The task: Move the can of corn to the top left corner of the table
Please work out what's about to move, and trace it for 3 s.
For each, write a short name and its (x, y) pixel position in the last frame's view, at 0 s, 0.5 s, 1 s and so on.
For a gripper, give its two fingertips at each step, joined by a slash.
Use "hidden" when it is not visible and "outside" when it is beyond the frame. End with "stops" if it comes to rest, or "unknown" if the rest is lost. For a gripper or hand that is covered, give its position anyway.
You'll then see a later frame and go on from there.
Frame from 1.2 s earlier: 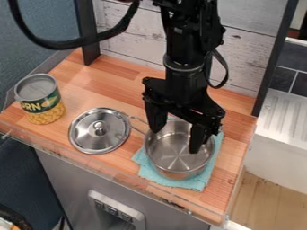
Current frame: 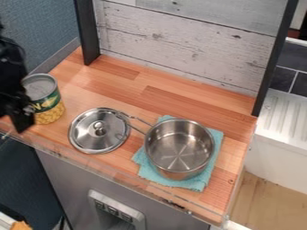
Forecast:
can of corn: (40, 99) (54, 94) (67, 88) (81, 83) (89, 74) (93, 70) (93, 70)
black robot gripper: (0, 117)/(22, 132) (16, 105)/(38, 119) (33, 92)/(54, 107) (49, 79)/(70, 95) (59, 71)/(83, 84) (61, 68)/(85, 79) (49, 57)/(77, 69)

